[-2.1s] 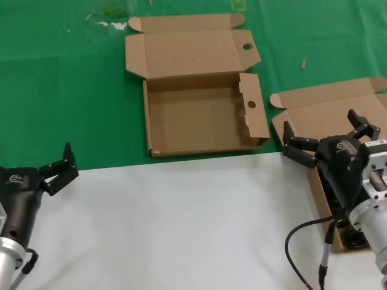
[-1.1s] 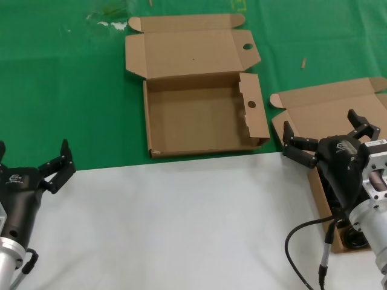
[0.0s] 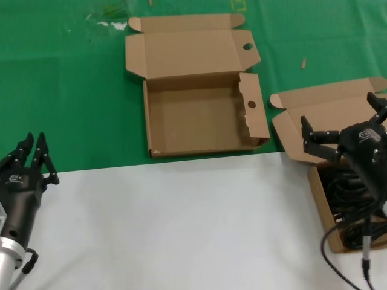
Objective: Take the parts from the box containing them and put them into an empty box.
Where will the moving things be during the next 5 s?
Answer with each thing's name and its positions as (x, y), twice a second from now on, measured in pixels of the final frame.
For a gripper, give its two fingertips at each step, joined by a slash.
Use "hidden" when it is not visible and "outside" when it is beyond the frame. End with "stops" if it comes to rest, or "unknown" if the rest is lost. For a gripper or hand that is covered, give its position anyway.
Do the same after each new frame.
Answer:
robot's right gripper: (302, 121)/(366, 97) (317, 139)/(369, 96) (339, 160)/(377, 102) (356, 182)/(385, 121) (369, 206)/outside (380, 232)/outside (372, 233)/(375, 169) (368, 219)/(372, 160) (361, 210)/(365, 162) (360, 198)/(361, 170) (358, 187)/(359, 175)

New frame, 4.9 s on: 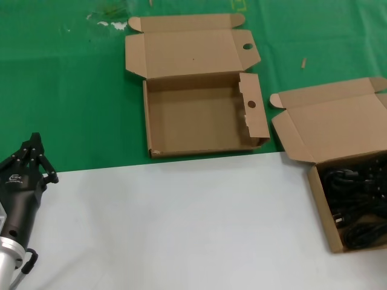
bundled black power cord: (368, 181) (357, 150) (296, 79) (243, 81) (200, 85) (197, 97) (193, 102) stops
robot's left gripper: (33, 135)/(36, 135) (33, 135)/(36, 135) (33, 135)/(36, 135) (33, 135)/(36, 135) (33, 135)/(36, 135) (33, 135)/(36, 135) (33, 135)/(36, 135) (33, 135)/(36, 135) (33, 135)/(37, 135) (30, 135)/(39, 135) (23, 136)/(45, 136)
robot's right gripper: (358, 190)/(360, 176) (346, 157)/(347, 148) (285, 85)/(287, 74) (211, 69)/(212, 59) (187, 95)/(188, 85) (188, 102)/(189, 92) (188, 103)/(192, 82) (192, 67)/(214, 24) (223, 54)/(273, 7) (225, 61)/(281, 13) (233, 69)/(292, 29)

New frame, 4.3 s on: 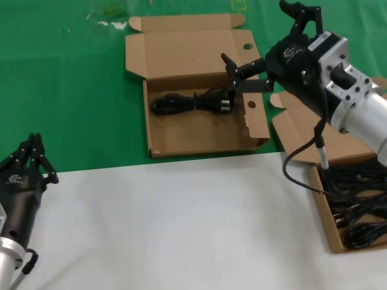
robot's left gripper: (32, 135)/(37, 135) (25, 136)/(44, 135) (14, 138)/(53, 137) (1, 143)/(63, 142) outside/(65, 144) stops
robot's right gripper: (224, 58)/(278, 8) (229, 66)/(287, 22) (240, 76)/(301, 40) (256, 89)/(318, 62) (274, 107)/(337, 89) (290, 125)/(352, 114) stops

